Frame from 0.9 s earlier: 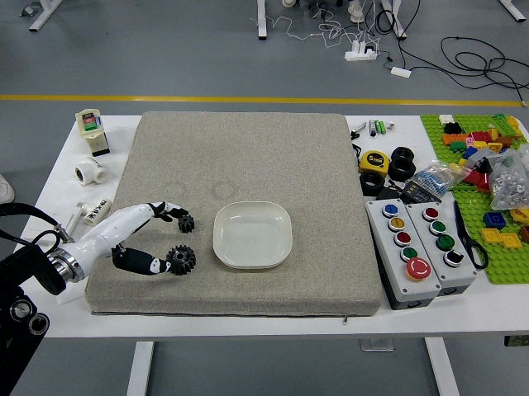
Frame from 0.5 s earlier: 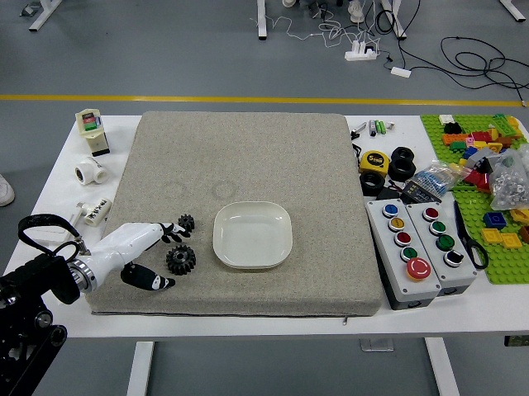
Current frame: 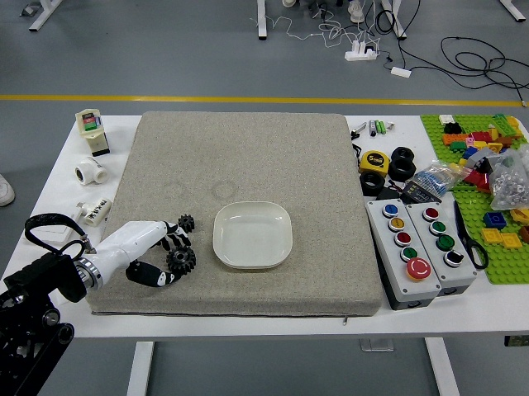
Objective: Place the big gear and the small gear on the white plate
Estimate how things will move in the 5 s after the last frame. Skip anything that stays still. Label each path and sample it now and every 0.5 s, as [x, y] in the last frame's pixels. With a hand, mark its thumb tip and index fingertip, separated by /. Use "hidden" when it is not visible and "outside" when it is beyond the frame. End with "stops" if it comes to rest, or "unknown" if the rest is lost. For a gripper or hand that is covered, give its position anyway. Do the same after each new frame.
big black gear: [181, 260] [179, 252] [203, 217] [254, 230] [260, 236] stops
small black gear: [186, 224] [186, 224] [186, 224] hidden hidden hidden [186, 224] [186, 224] [186, 216] [232, 209] [238, 237]
white and black robot hand: [179, 276]/[189, 244] [179, 266]/[188, 237] [201, 233]/[211, 200] [251, 247]/[264, 213] [252, 253]/[262, 206] [214, 238]/[221, 204] [190, 229]/[196, 208] [189, 229]/[194, 215] [188, 224]/[194, 209] [234, 217]/[243, 202] [241, 245]/[253, 206]

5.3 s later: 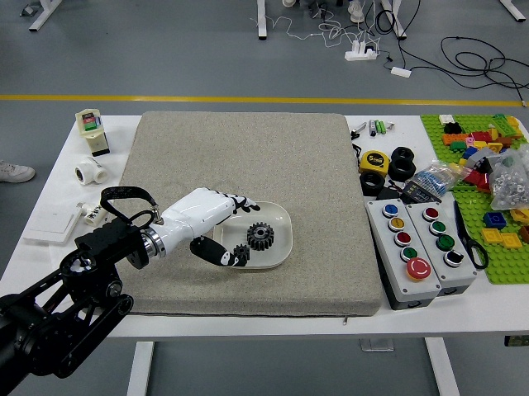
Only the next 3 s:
white and black robot hand: [246, 262]/[259, 209] [211, 189]/[203, 133] [188, 183]/[179, 161] [155, 153]/[160, 143] [110, 161]/[131, 139] [96, 167]/[119, 146] [93, 169]/[117, 148]

